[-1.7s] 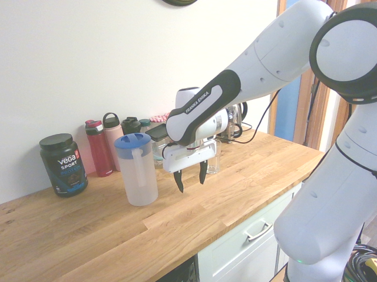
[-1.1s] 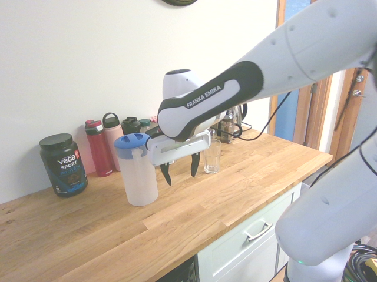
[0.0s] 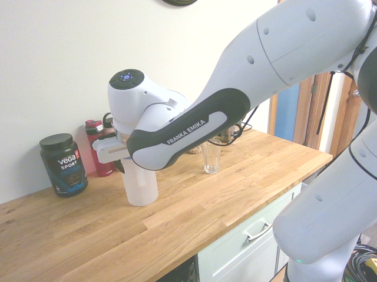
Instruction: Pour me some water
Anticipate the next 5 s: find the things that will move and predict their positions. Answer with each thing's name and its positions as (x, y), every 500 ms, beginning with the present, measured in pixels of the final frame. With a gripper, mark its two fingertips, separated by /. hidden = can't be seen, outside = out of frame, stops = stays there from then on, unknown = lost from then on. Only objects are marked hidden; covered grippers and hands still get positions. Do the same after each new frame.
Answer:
translucent pitcher with blue lid: (137, 170) (137, 170) (137, 169) (138, 168) (143, 166) (174, 162) (202, 156) (228, 153) (242, 141) (248, 130) (245, 125)
robot gripper: (124, 173)/(150, 165) (130, 171)/(151, 165) (135, 169)/(147, 165) (139, 168)/(144, 166) (147, 162)/(156, 156) (185, 153)/(190, 150) (216, 146)/(219, 143) (242, 143)/(245, 140) (254, 131)/(256, 129) (256, 118)/(258, 116) (249, 113)/(251, 112)

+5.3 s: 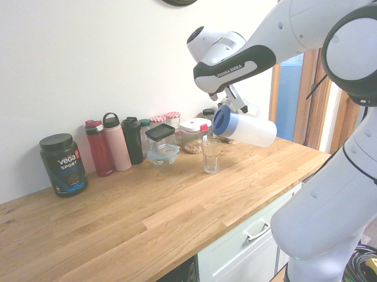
translucent pitcher with blue lid: (244, 125) (243, 126) (243, 126) (250, 124) (247, 129) (246, 137) (238, 140) (193, 143) (157, 154) (134, 167) (126, 174)
robot gripper: (245, 113)/(247, 112) (241, 114)/(246, 112) (242, 114)/(248, 112) (257, 110)/(259, 108) (263, 118)/(261, 115) (265, 129)/(264, 126) (254, 133)/(257, 130) (205, 138)/(211, 134) (166, 153)/(173, 148) (141, 165)/(148, 161) (132, 173)/(138, 169)

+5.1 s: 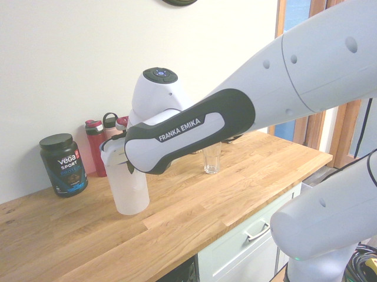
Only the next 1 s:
robot gripper: (131, 174)/(138, 170) (129, 181)/(139, 176) (128, 187)/(150, 176)

